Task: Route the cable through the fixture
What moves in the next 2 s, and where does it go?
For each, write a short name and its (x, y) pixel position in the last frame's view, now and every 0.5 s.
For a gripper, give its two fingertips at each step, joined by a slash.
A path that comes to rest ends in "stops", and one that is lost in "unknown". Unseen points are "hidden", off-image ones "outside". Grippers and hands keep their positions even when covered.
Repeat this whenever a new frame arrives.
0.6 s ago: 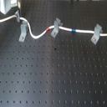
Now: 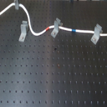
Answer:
white cable: (42, 32) (45, 31) (47, 30) (47, 31) (47, 32)
robot gripper: (17, 9)/(18, 7) (14, 15)/(16, 12) (14, 19)/(15, 17) (16, 23)/(17, 21) (17, 26)/(18, 23)

